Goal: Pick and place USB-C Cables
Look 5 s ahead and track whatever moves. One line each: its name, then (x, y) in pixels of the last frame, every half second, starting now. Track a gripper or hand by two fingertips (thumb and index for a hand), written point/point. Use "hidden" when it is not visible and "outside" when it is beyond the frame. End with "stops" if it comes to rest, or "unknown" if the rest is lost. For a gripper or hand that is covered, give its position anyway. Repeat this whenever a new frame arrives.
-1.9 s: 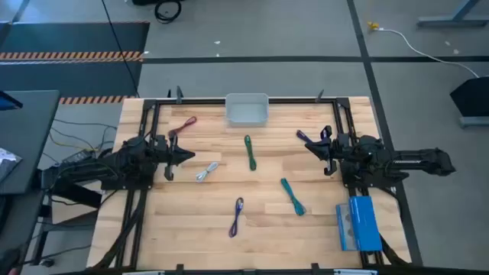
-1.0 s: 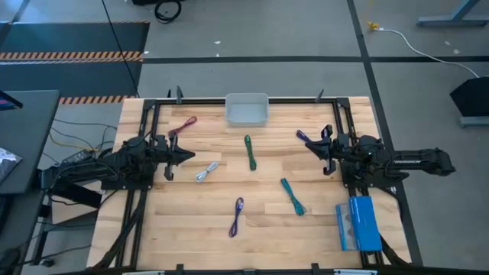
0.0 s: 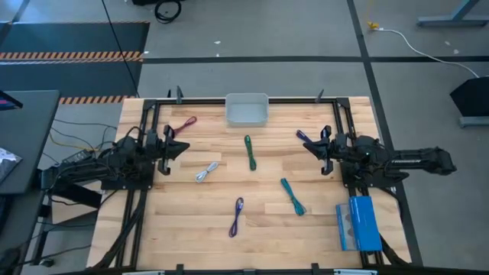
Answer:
maroon coiled cable: (183, 127) (183, 127) (183, 127) (183, 127) (183, 127) (183, 127) (182, 127) (204, 126) (226, 126) (237, 108) (241, 97)
robot's left gripper: (190, 145)/(190, 145) (192, 129)/(192, 129) (181, 117)/(187, 122) (180, 124)/(188, 131) (181, 124)/(188, 130) (177, 129)/(182, 133) (182, 131)/(182, 131) (217, 120)/(217, 120) (234, 130)/(234, 130) (231, 110)/(232, 111) (244, 99)/(244, 99)
robot's right gripper: (303, 145)/(303, 144) (300, 145)/(300, 144) (296, 154)/(296, 152) (297, 160)/(296, 156) (298, 162)/(297, 158) (298, 163)/(297, 159) (299, 162)/(297, 158) (290, 149)/(290, 145) (259, 143)/(259, 137) (244, 135)/(244, 129) (249, 135)/(250, 129)

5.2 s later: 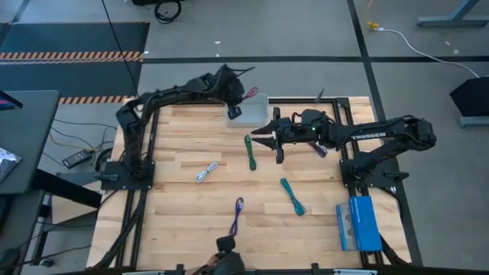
maroon coiled cable: (244, 98) (245, 106) (246, 114) stops
white coiled cable: (207, 172) (207, 172) (207, 172) (207, 172) (207, 172) (207, 172) (207, 172) (213, 168) (232, 150) (239, 117) (240, 101)
hand on the left: (222, 271)/(216, 256) outside outside outside outside outside outside outside outside outside (220, 273)/(214, 266)
robot's left gripper: (241, 102)/(241, 103) (240, 104)/(240, 107) (229, 105)/(232, 114) (216, 139)/(217, 147) (198, 162)/(200, 169) (200, 165)/(205, 171) (203, 169)/(207, 175) (207, 171)/(208, 172) (235, 151)/(235, 152) (238, 116)/(238, 117) (241, 102)/(241, 104)
robot's right gripper: (252, 139)/(252, 133) (255, 142)/(254, 136) (256, 146)/(255, 140) (261, 145)/(261, 139) (263, 148)/(262, 142) (262, 152)/(261, 146) (262, 153)/(261, 147) (262, 153)/(261, 147) (262, 154)/(261, 147) (259, 154)/(258, 148) (258, 152)/(257, 146)

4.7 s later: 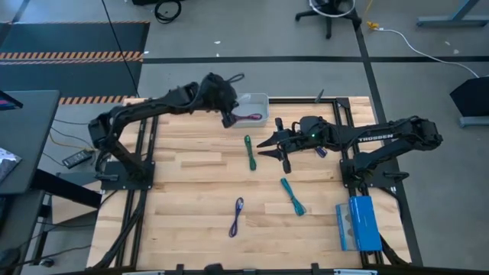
white coiled cable: (238, 102) (241, 100) (241, 101) (241, 103) (242, 111) (244, 116) stops
robot's left gripper: (237, 104)/(238, 105) (242, 103)/(242, 104) (239, 103)/(239, 104) (239, 103)/(240, 105) (238, 109)/(240, 116) (229, 139)/(230, 146) (222, 144)/(223, 152) (219, 156)/(219, 164) (217, 169)/(216, 177) (215, 173)/(215, 182) (215, 175)/(215, 184)
robot's right gripper: (258, 153)/(257, 147) (258, 152)/(257, 145) (258, 149)/(257, 143) (258, 148)/(257, 142) (258, 149)/(257, 143) (264, 133)/(266, 128) (279, 131)/(283, 125) (284, 132)/(287, 125) (301, 139)/(305, 133) (309, 144)/(313, 138) (309, 146)/(312, 140)

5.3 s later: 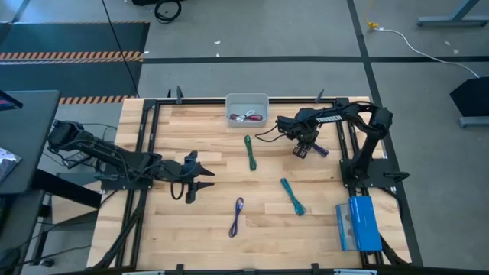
dark purple coiled cable: (313, 144) (308, 139) hidden hidden hidden hidden hidden hidden hidden (248, 106) (248, 106)
robot's right gripper: (309, 145)/(312, 140) (311, 143)/(312, 142) (272, 117)/(272, 116) (246, 105)/(246, 105) (242, 106)/(242, 105) (241, 105)/(241, 104) (243, 105)/(243, 104) (247, 107)/(247, 99) (243, 130)/(247, 123) (248, 145)/(252, 140) (248, 156)/(252, 151)

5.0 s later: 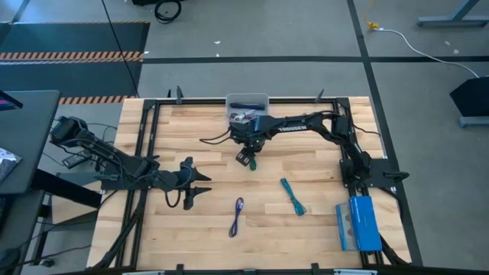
green coiled cable: (250, 153) (253, 151) hidden hidden (244, 108) (245, 113) stops
robot's left gripper: (211, 180)/(212, 189) (211, 181)/(211, 189) (211, 181)/(211, 189) (211, 181)/(211, 189) (211, 181)/(211, 189) (211, 181)/(211, 190) (211, 181)/(211, 190) (211, 181)/(211, 190) (210, 181)/(211, 190) (210, 181)/(210, 190) (205, 189)/(204, 198)
robot's right gripper: (248, 156)/(252, 151) (251, 154)/(253, 151) (247, 135)/(247, 135) (251, 111)/(251, 111) (247, 108)/(246, 108) (249, 109)/(249, 109) (248, 112)/(248, 108) (250, 133)/(249, 129) (267, 175)/(268, 171) (272, 184)/(274, 180) (285, 182)/(289, 178)

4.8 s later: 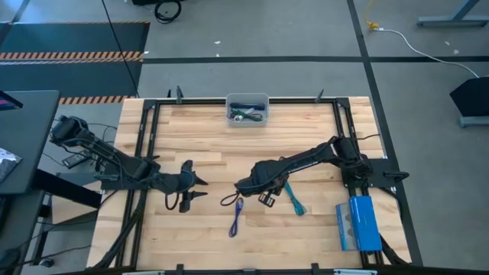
teal coiled cable: (293, 197) (293, 197) (293, 197) (293, 197) (293, 197) (294, 197) (294, 197) (290, 189) (280, 159) hidden hidden
robot's left gripper: (208, 185)/(208, 194) (202, 194)/(201, 203) (204, 191)/(202, 200) (201, 197)/(199, 206) (200, 196)/(198, 205) (201, 197)/(200, 206) (204, 196)/(202, 205) (206, 192)/(205, 201) (207, 191)/(206, 200) (208, 186)/(208, 195) (211, 176)/(211, 185)
robot's right gripper: (280, 186)/(282, 182) (282, 183)/(287, 181) (284, 188)/(290, 185) (286, 197)/(294, 192) (288, 198)/(295, 194) (291, 197)/(297, 192) (292, 195)/(293, 195) (289, 190)/(289, 190) (277, 148)/(277, 148) (258, 116)/(258, 116) (249, 104)/(249, 104)

